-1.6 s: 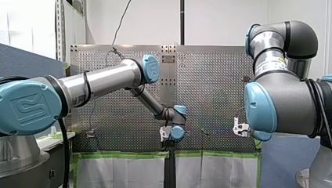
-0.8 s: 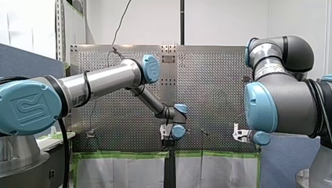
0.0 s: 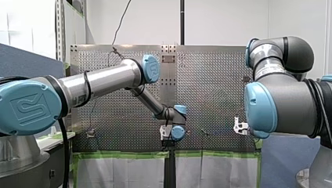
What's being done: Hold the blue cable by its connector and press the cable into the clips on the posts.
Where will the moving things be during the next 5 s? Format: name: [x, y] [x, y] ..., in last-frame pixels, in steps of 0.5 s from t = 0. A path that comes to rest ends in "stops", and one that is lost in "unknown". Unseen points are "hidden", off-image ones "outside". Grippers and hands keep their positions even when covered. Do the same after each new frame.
robot's left gripper: [180, 129] [184, 133] [193, 142] [202, 144] [199, 137] [206, 137] [206, 135] [206, 136] [205, 136] [204, 137] [206, 132]

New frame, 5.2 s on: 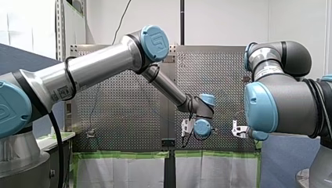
robot's left gripper: [207, 127] [200, 118] [193, 110] [191, 103] [187, 95] [182, 88] [174, 81] [163, 77] [158, 97] [149, 115] [148, 115]
robot's right gripper: [242, 131] [241, 131] [240, 131] [239, 131] [239, 131] [237, 131] [235, 132] [237, 126] [235, 115] [225, 102] [225, 101]

